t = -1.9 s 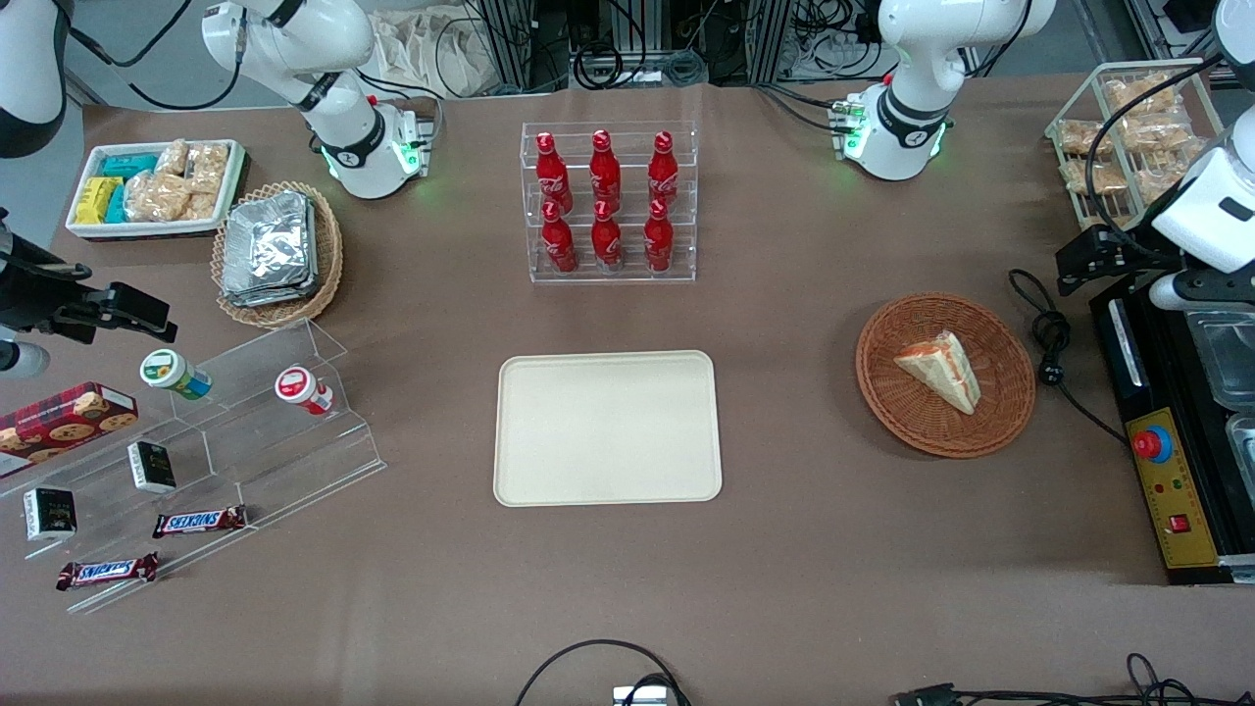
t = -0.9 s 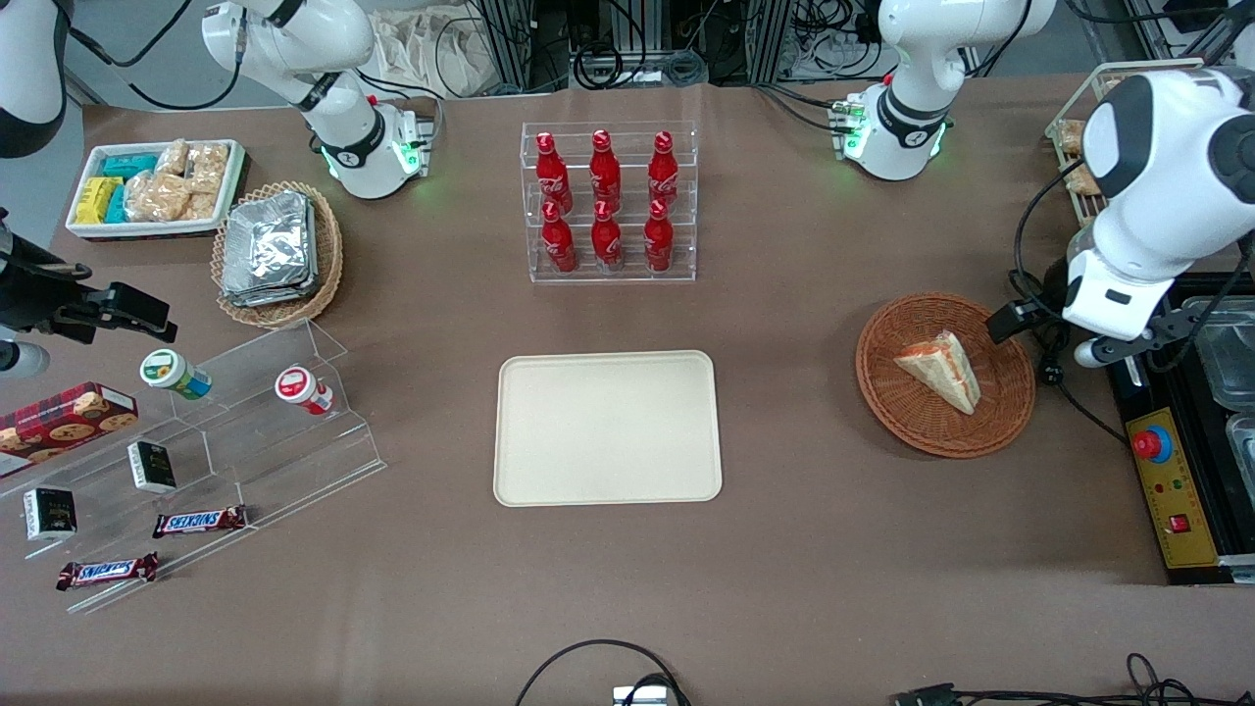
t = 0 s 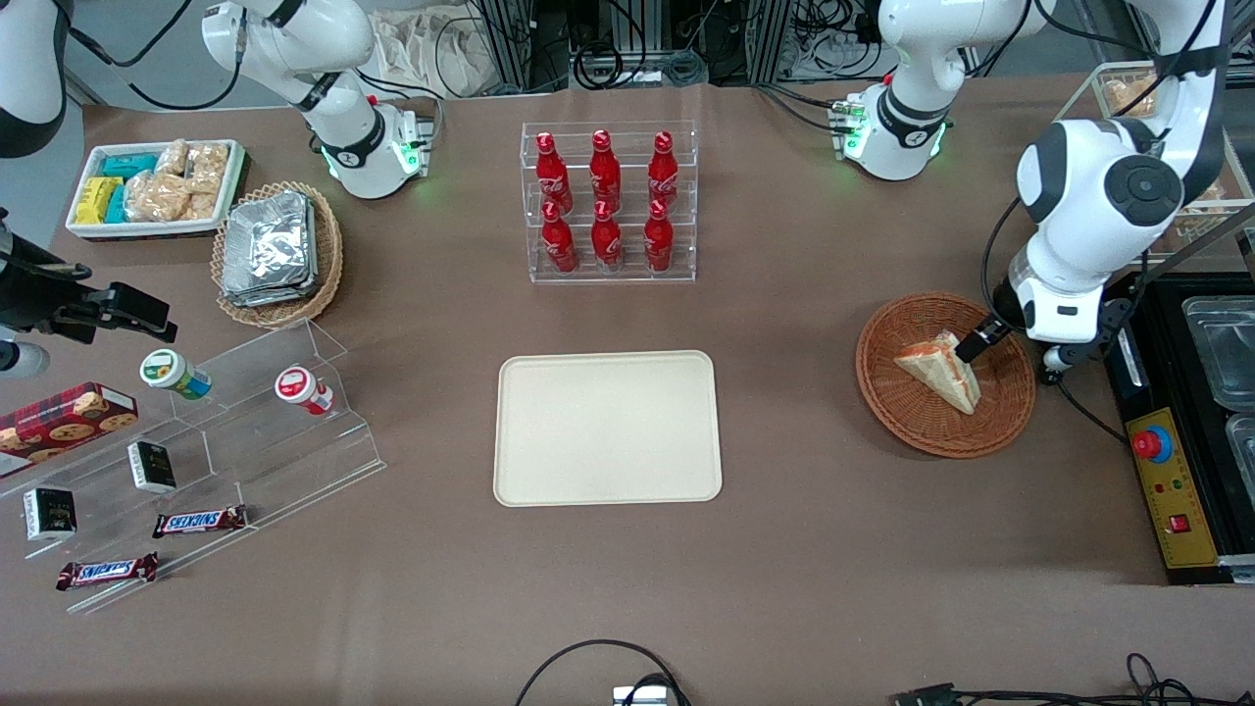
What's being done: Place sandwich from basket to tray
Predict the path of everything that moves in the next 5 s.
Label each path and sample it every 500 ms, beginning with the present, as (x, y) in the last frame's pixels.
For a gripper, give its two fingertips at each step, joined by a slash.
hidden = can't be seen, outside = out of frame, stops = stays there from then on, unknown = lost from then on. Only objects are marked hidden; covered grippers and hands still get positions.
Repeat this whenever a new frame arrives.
triangular sandwich: (941, 369) (941, 369) (941, 369) (946, 368) (951, 367) (955, 367) (952, 371) (938, 378) (889, 392) (836, 412) (791, 430)
gripper: (963, 357)/(1003, 323) (943, 365)/(976, 330) (933, 373)/(962, 337) (928, 375)/(952, 345) (929, 368)/(938, 357) (951, 352)/(964, 345) (950, 353)/(968, 348) (933, 352)/(954, 351) (882, 361)/(906, 362) (825, 380)/(851, 382) (781, 399)/(806, 400)

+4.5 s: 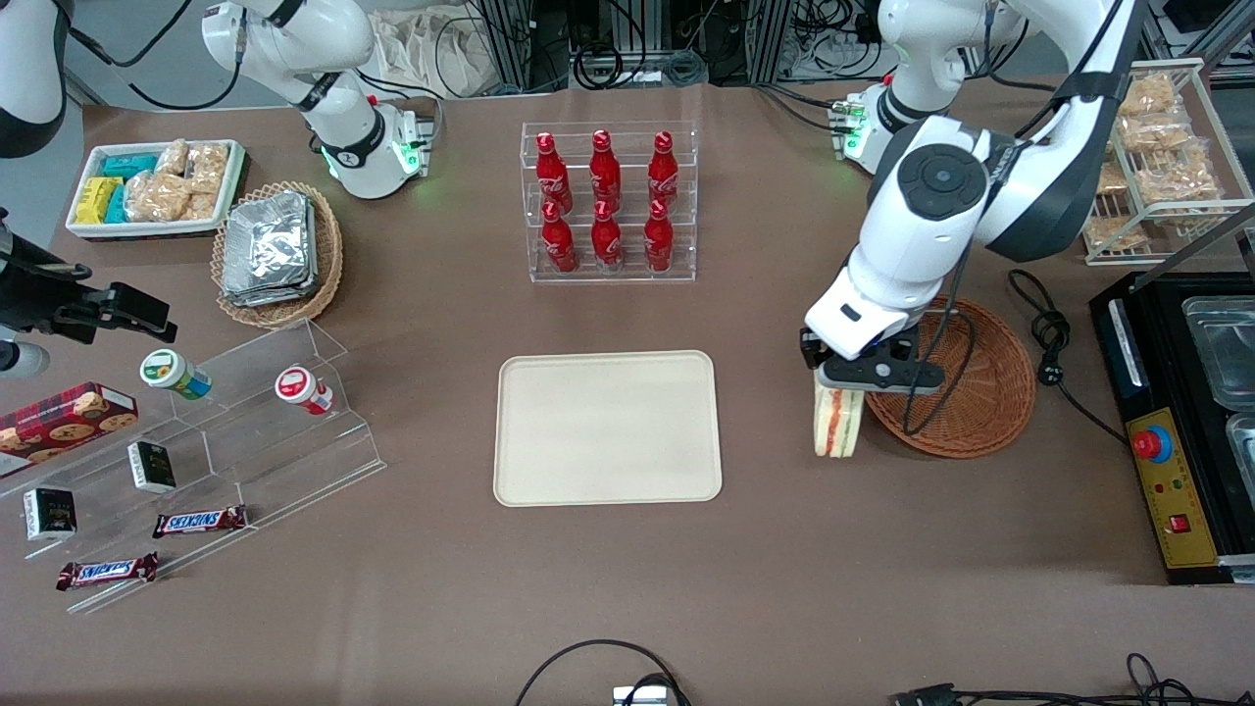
triangular sandwich: (837, 412) (793, 430) (724, 434) (687, 428) (681, 423) (679, 418) (677, 414) (677, 414) hidden (677, 414) (677, 414)
gripper: (827, 379)/(853, 381) (782, 399)/(807, 400) (714, 399)/(736, 400) (683, 403)/(704, 404) (666, 396)/(686, 397) (664, 394)/(685, 396) (659, 396)/(695, 398) (649, 405)/(702, 405) (669, 431)/(725, 423) (727, 445)/(790, 425) (837, 452)/(906, 427)

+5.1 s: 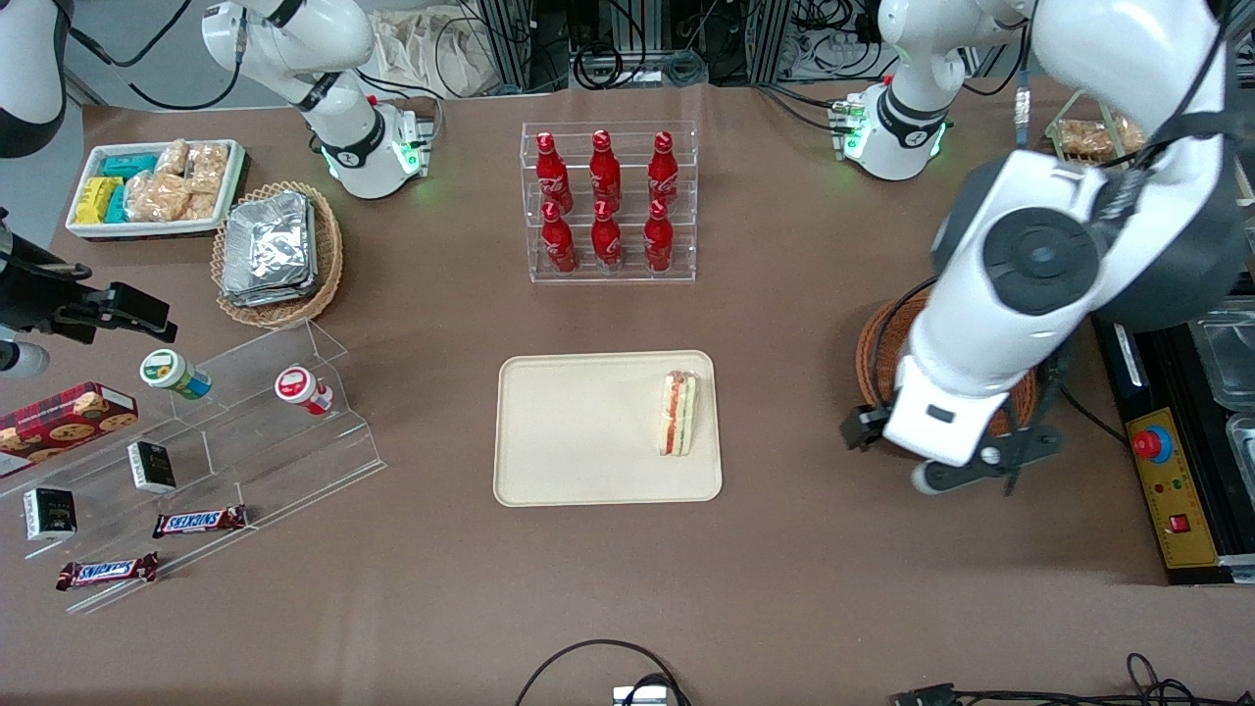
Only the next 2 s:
gripper: (863, 445)/(935, 420) (926, 422)/(1002, 400) (1003, 380)/(1086, 366) (1065, 326)/(1156, 322) (1074, 277)/(1164, 280)

